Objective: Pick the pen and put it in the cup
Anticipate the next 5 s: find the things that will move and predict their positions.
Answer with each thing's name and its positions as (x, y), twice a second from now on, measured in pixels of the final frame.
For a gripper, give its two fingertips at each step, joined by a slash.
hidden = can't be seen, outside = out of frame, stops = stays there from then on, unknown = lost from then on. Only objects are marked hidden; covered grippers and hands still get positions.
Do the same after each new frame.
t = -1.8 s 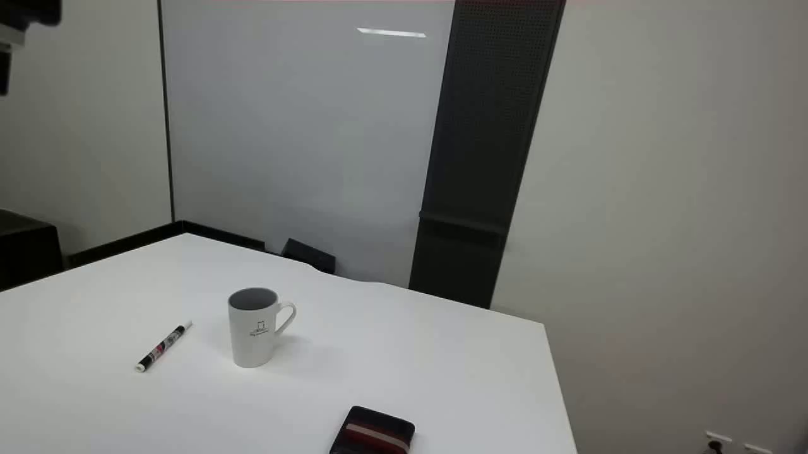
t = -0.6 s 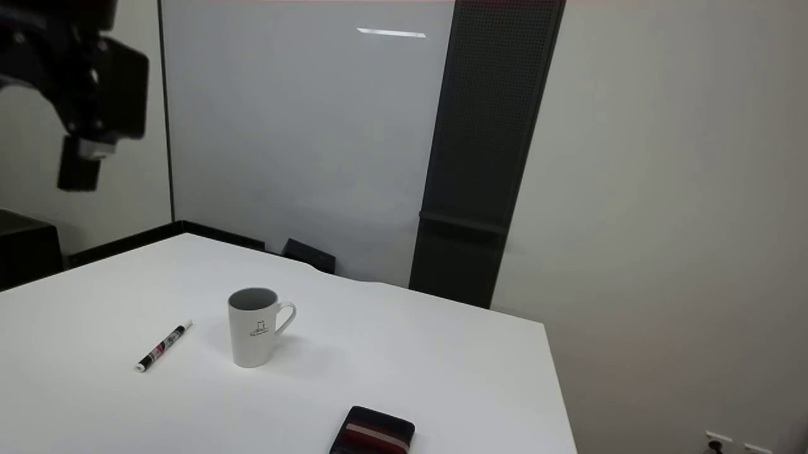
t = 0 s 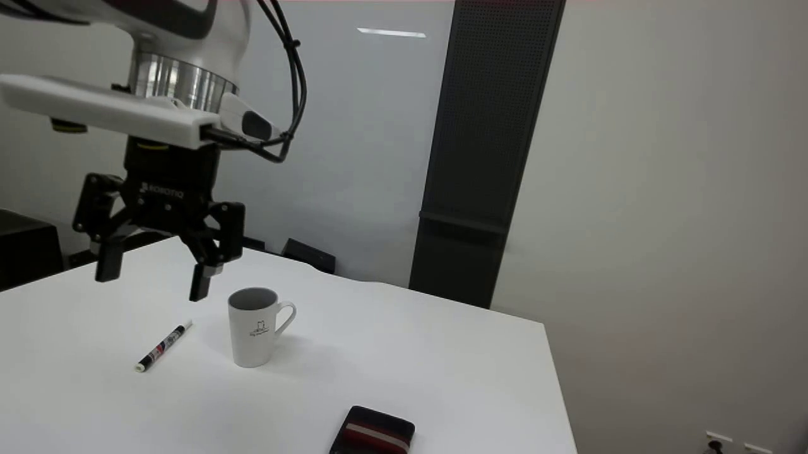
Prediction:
black two-finger gripper: (106, 279)/(197, 299) (93, 281)/(178, 297) (80, 284)/(158, 294) (73, 293)/(146, 299) (93, 326)/(161, 332) (110, 349)/(173, 353) (122, 351)/(181, 353) (131, 355)/(187, 356) (130, 360)/(180, 365) (128, 357)/(173, 367) (133, 358)/(167, 366)

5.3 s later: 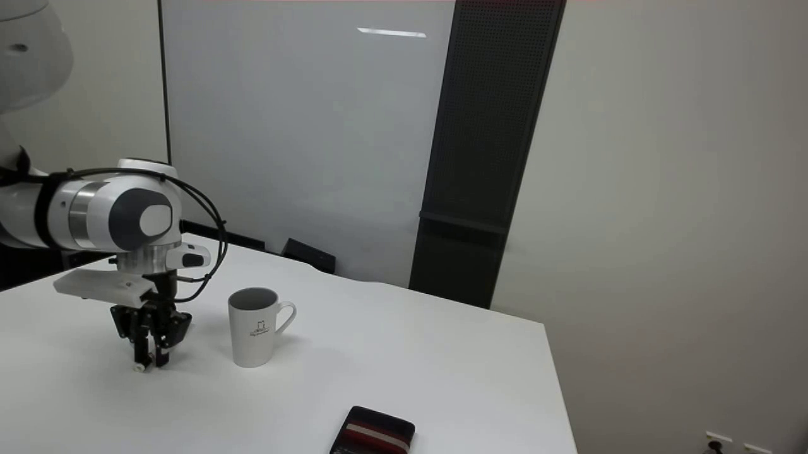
black and white marker pen: (162, 347) (181, 325) (200, 304) (220, 282) (242, 261) (265, 241) (274, 230) (264, 235) (254, 239) (243, 248) (236, 267)
black two-finger gripper: (141, 362)/(160, 366) (159, 338)/(174, 342) (177, 314)/(188, 318) (196, 290)/(203, 294) (216, 263)/(223, 268) (236, 237)/(242, 242) (244, 221)/(250, 227) (237, 221)/(241, 227) (229, 221)/(232, 227) (221, 228)/(223, 234) (215, 243)/(216, 249)

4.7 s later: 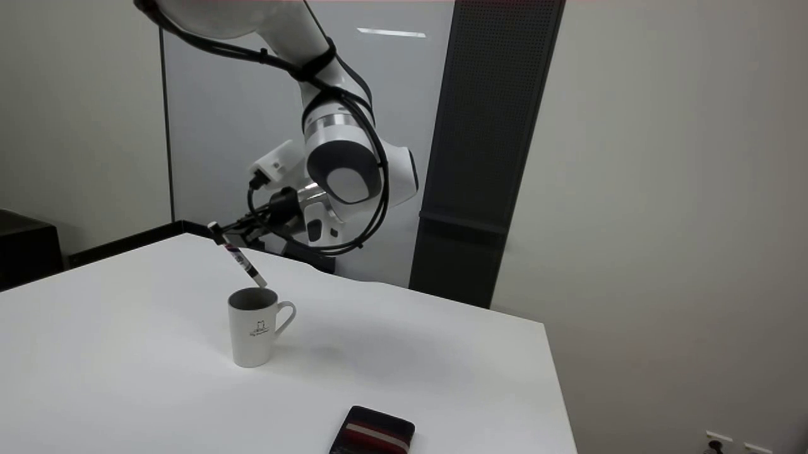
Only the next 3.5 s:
black and white marker pen: (237, 255) (235, 277) (237, 297) (249, 322) stops
black two-finger gripper: (217, 233)/(218, 240) (212, 251)/(214, 257) (213, 263)/(212, 272) (210, 262)/(197, 286) (214, 262)/(196, 296) (219, 269)/(224, 295) (235, 265)/(257, 283) (258, 250)/(283, 265)

